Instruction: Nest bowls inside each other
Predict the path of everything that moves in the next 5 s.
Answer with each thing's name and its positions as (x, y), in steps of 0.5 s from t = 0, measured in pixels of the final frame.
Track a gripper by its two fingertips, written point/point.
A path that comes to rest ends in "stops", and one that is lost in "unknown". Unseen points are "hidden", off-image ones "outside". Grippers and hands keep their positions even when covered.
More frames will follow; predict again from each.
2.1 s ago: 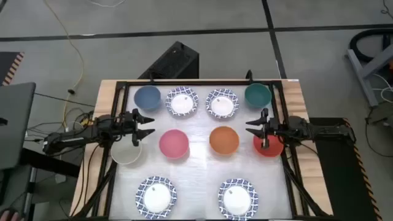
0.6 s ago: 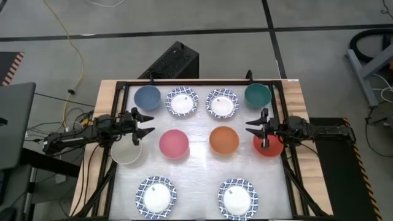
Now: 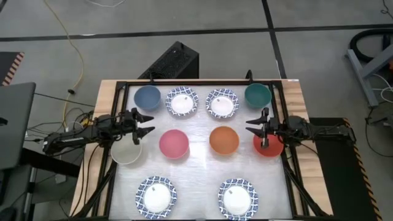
robot's left gripper: (154, 119)/(155, 127) (154, 118)/(155, 127) (154, 118)/(155, 126) (149, 119)/(147, 128) (142, 128)/(142, 136) (138, 141)/(138, 151) (144, 158)/(143, 170) (149, 165)/(148, 177) (155, 152)/(153, 165) (150, 133)/(149, 147) (148, 130)/(148, 143)
robot's right gripper: (245, 128)/(245, 122) (245, 128)/(245, 122) (245, 127)/(245, 122) (253, 120)/(252, 114) (252, 122)/(251, 116) (233, 145)/(232, 139) (227, 156)/(226, 150) (232, 163)/(232, 157) (239, 174)/(238, 169) (235, 182)/(235, 177) (238, 185)/(238, 180)

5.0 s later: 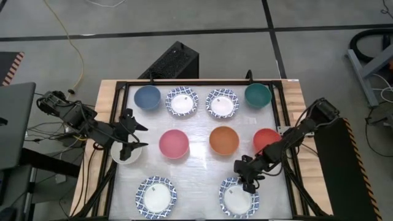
blue patterned paper plate: (239, 198) (221, 194) (182, 166) (160, 191) (159, 192) (160, 193) stops
robot's left gripper: (148, 130)/(148, 143) (147, 119)/(149, 132) (133, 99)/(139, 111) (119, 91)/(124, 99) (120, 92)/(124, 100) (120, 92)/(124, 100) (120, 93)/(125, 101) (121, 95)/(125, 103) (143, 135)/(144, 146) (147, 164)/(146, 175) (148, 174)/(148, 185)
robot's right gripper: (238, 185)/(238, 180) (219, 177)/(219, 177) (186, 152)/(186, 151) (160, 173)/(160, 173) (159, 175)/(159, 175) (161, 182)/(159, 176) (164, 183)/(161, 175) (172, 184)/(171, 176) (180, 174)/(179, 165) (193, 169)/(193, 157) (194, 169)/(194, 156)

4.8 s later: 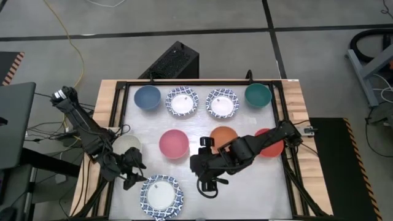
robot's left gripper: (147, 169)/(147, 179) (149, 177)/(148, 188) (149, 180)/(148, 191) (149, 181)/(147, 192) (148, 181)/(148, 191) (152, 176)/(148, 188) (147, 134)/(147, 147) (138, 121)/(139, 132) (137, 119)/(139, 129) stops
robot's right gripper: (194, 171)/(194, 159) (196, 168)/(196, 156) (196, 168)/(196, 156) (196, 168)/(197, 156) (196, 168)/(197, 156) (190, 149)/(192, 138) (187, 120)/(192, 113) (184, 104)/(189, 99) (191, 99)/(197, 95) (194, 110)/(197, 103) (190, 122)/(188, 115)

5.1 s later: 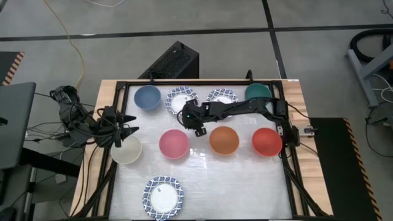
blue patterned paper plate: (182, 101) (182, 101) (180, 103) (182, 98) (175, 125) (168, 161) (162, 189) (159, 190) (161, 189) stops
robot's right gripper: (190, 122)/(188, 114) (190, 117)/(189, 110) (192, 112)/(191, 108) (191, 107)/(191, 107) (185, 112)/(185, 112) (181, 162)/(181, 162) (178, 187)/(178, 187) (176, 185)/(176, 185) (179, 185)/(179, 185) stops

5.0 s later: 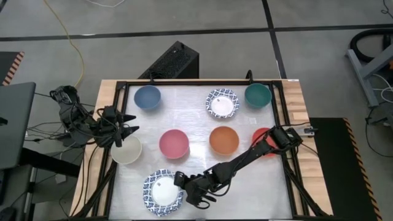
blue patterned paper plate: (222, 103) (222, 103) (222, 103) (222, 103) (222, 103) (222, 105) (221, 105) (216, 105) (198, 112) (181, 138) (171, 173)
robot's right gripper: (180, 186)/(176, 185) (184, 189)/(177, 184) (202, 147)/(202, 139) (234, 111)/(241, 106) (235, 111)/(242, 110) (231, 112)/(238, 111) (230, 110)/(234, 110) (228, 104)/(228, 104) (213, 102)/(213, 102) (185, 135)/(185, 135) (173, 171)/(173, 171)

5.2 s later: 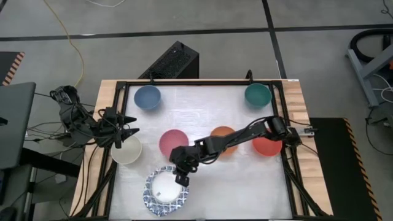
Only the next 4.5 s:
blue patterned paper plate: (167, 187) (166, 187) (165, 187) (165, 188) (163, 191) stops
robot's left gripper: (137, 119)/(140, 129) (137, 119)/(140, 129) (137, 119)/(140, 129) (137, 119)/(140, 129) (137, 119)/(140, 129) (137, 119)/(140, 129) (137, 120)/(140, 130) (138, 119)/(141, 130) (143, 113)/(151, 122) (148, 99)/(154, 108)
robot's right gripper: (173, 173)/(173, 173) (170, 174)/(170, 174) (170, 175)/(170, 175) (169, 175)/(170, 174) (169, 178)/(169, 177) (170, 179)/(170, 177) (167, 181)/(167, 174) (172, 161)/(172, 155) (186, 136)/(187, 128) (193, 135)/(194, 128)

